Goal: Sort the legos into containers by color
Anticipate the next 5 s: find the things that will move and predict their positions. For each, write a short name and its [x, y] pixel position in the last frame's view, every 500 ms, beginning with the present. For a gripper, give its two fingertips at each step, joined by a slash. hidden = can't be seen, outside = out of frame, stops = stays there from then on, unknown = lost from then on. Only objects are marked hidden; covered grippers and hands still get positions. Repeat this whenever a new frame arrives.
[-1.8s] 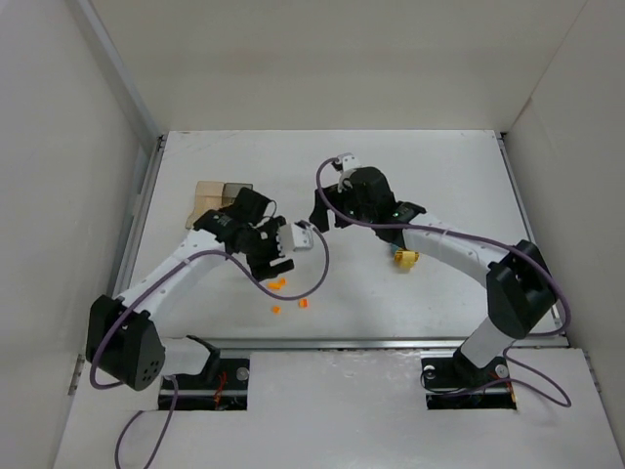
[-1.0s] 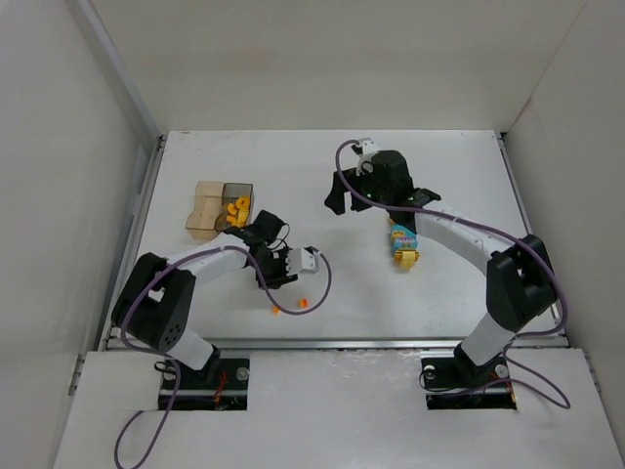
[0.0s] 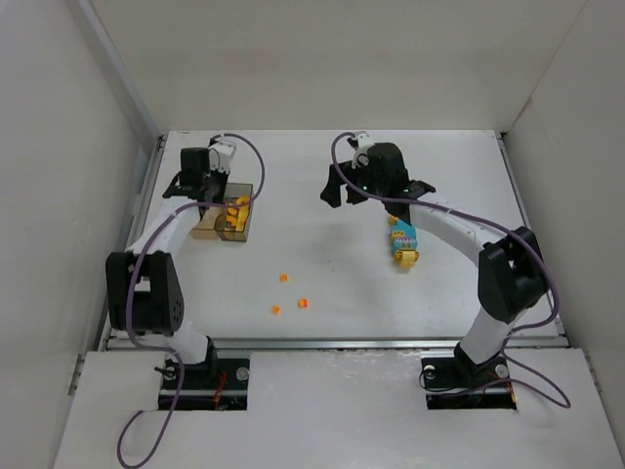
robot's left gripper: [218, 192]/[222, 193] [227, 195]/[230, 195] [220, 193]/[250, 202] [224, 151]/[258, 171] [274, 223]/[293, 253] [270, 237]/[288, 266] [264, 205]/[288, 231] [282, 256]/[288, 281] [281, 264]/[284, 280] [288, 272]/[289, 276] [248, 201]/[251, 203]
robot's right gripper: [322, 195]/[345, 188] [323, 191]/[347, 185] [324, 193]/[348, 187] [335, 201]/[361, 194] [349, 209]/[376, 204] [356, 211]/[385, 206] [356, 211]/[385, 205] [357, 211]/[386, 206] [358, 212]/[387, 206] [357, 213]/[387, 207] [351, 208]/[380, 203]

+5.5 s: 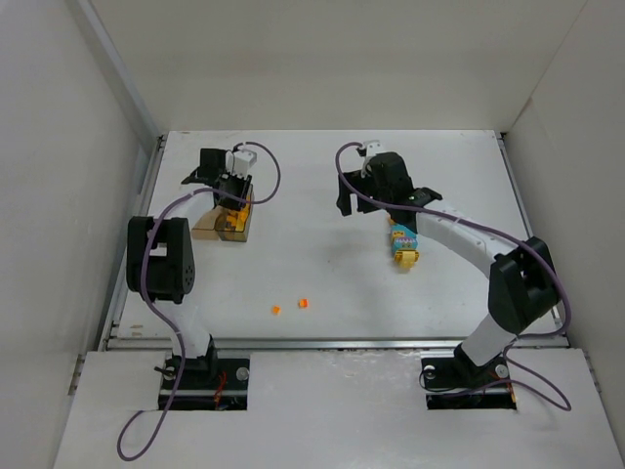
small dark orange lego: [303, 303] [303, 303] [303, 303] hidden hidden hidden hidden hidden [227, 224] stops
robot's left gripper: [239, 202]/[245, 204] [219, 181]/[250, 191] [149, 194]/[189, 188] [134, 207]/[175, 198] [136, 209]/[176, 200] [137, 210]/[177, 202] [119, 218]/[158, 203] [113, 223]/[149, 207] [114, 223]/[150, 207] [107, 224]/[144, 205] [104, 224]/[141, 204]
robot's right gripper: [338, 203]/[366, 196] [326, 223]/[355, 212] [300, 287]/[325, 270] [299, 303]/[320, 290] [297, 306]/[313, 296] [299, 299]/[304, 296] [229, 197]/[235, 194] [231, 208]/[242, 199] [238, 220]/[258, 202] [269, 316]/[282, 292] [275, 313]/[284, 299]

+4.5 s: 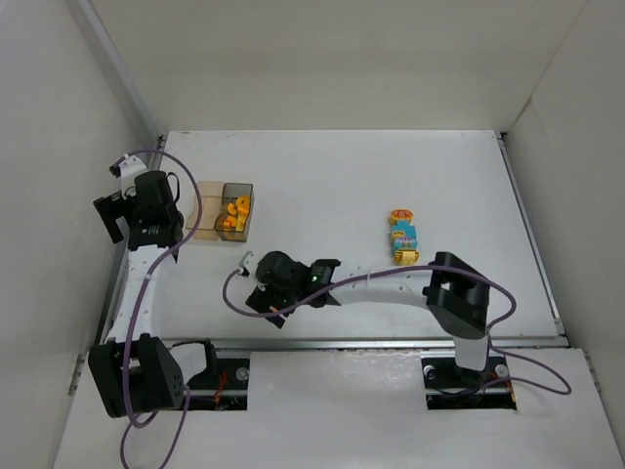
tiny orange lego: [276, 310] hidden hidden hidden hidden hidden [233, 220] stops
robot's left gripper: [107, 224]/[143, 205] [104, 224]/[141, 204] [104, 226]/[141, 207] [104, 227]/[140, 208] [105, 231]/[141, 212] [109, 232]/[145, 214] [108, 230]/[144, 212] [110, 228]/[147, 211] [143, 154]/[185, 154] [198, 137]/[237, 147] [210, 141]/[246, 153]
robot's right gripper: [269, 316]/[282, 292] [275, 313]/[284, 299] [271, 315]/[276, 307] [251, 278]/[253, 276] [222, 188]/[225, 187] [220, 207]/[234, 200] [222, 217]/[243, 205] [243, 185]/[271, 171] [392, 203]/[423, 205] [390, 230]/[421, 231] [386, 237]/[408, 236]

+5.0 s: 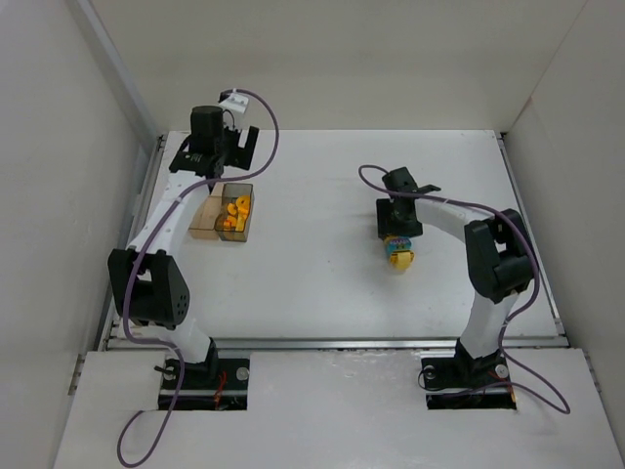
rounded orange patterned brick: hidden hidden [328, 157] [317, 166] [306, 168] [290, 161] [280, 167] [295, 172] [301, 174] [300, 175] hidden
small teal brick: hidden hidden hidden [327, 173] [315, 175] [295, 169] [284, 176] [302, 181] [309, 183] hidden hidden
teal block with yellow face brick: [396, 234] [387, 213] hidden [335, 184] [338, 197] [349, 226] [344, 234] stops
yellow and patterned teal lego stack: [399, 254] [394, 230] [359, 200] [350, 207] [352, 218] [358, 237] [358, 247] stops
robot's left gripper: [210, 141]/[246, 153] [225, 147]/[260, 162] [289, 141]/[318, 161] [306, 154]/[321, 163] [305, 158]/[313, 162] [285, 151]/[294, 154] [273, 159]/[283, 161] [292, 163]/[300, 165] [300, 166]/[308, 168] [298, 165]/[306, 167] [228, 176]/[238, 177]
robot's right gripper: [386, 237]/[408, 236] [374, 216]/[396, 209] [327, 179]/[348, 161] [315, 190]/[335, 171] [319, 200]/[339, 183] [332, 220]/[351, 210] [328, 236]/[354, 222] [309, 205]/[333, 183] [301, 194]/[317, 178] [303, 189]/[312, 181] [314, 216]/[323, 211]

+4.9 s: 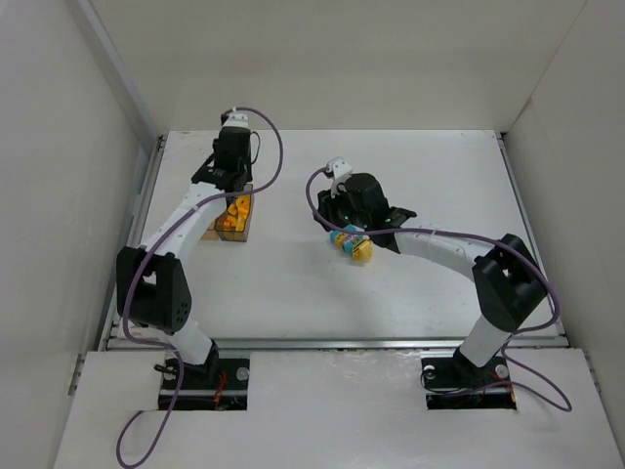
small teal brick: hidden hidden [312, 207] [317, 181] [309, 177] [302, 183] [303, 183] hidden hidden hidden hidden
robot's left gripper: [229, 169]/[240, 169] [231, 192]/[240, 193] [227, 197]/[253, 202] [248, 163]/[270, 183] [289, 179]/[300, 209] [299, 179]/[307, 198] [304, 181]/[307, 190] [304, 185]/[307, 194] [299, 187]/[303, 196] [256, 186]/[263, 189] [205, 191]/[212, 192]
robot's right gripper: [315, 216]/[324, 211] [312, 217]/[321, 212] [311, 212]/[320, 206] [329, 172]/[336, 169] [299, 188]/[304, 183] [297, 191]/[302, 185] [297, 191]/[302, 185] [295, 195]/[302, 187] [297, 194]/[311, 182] [325, 180]/[348, 174] [327, 191]/[351, 183]

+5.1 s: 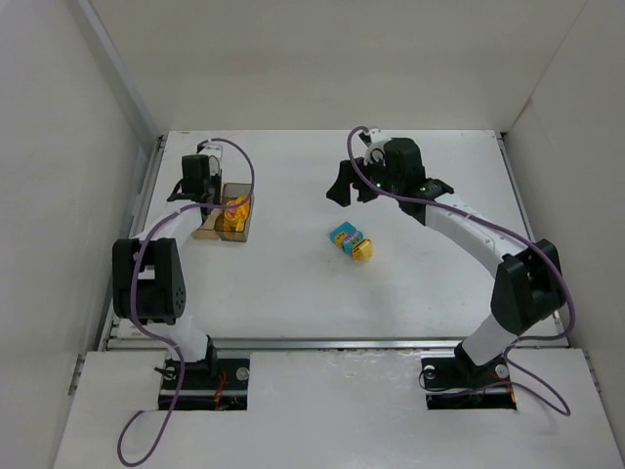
teal block with yellow face brick: [344, 234] [344, 234] [344, 234] [345, 234] [328, 231] [309, 233] [310, 238] [310, 238] [304, 235] [296, 224] [294, 224]
yellow and patterned teal lego stack: [358, 247] [358, 247] [360, 248] [361, 249] [352, 242] [336, 240] [337, 244] [337, 244] [342, 250] [355, 255] [356, 255]
robot's left gripper: [205, 195]/[212, 196] [190, 198]/[223, 202] [198, 171]/[234, 177] [220, 169]/[252, 182] [246, 195]/[262, 225] [289, 200]/[284, 225] [308, 227]/[304, 235] [309, 229]/[305, 236] [300, 224]/[296, 231] [292, 220]/[289, 227] [291, 215]/[289, 221]
robot's right gripper: [327, 193]/[351, 185] [337, 218]/[364, 208] [342, 250]/[368, 237] [348, 250]/[366, 240] [331, 242]/[344, 227] [316, 252]/[320, 232] [316, 256]/[320, 238] [317, 256]/[320, 238] [329, 263]/[334, 247] [336, 261]/[349, 249] [333, 243]/[354, 230]

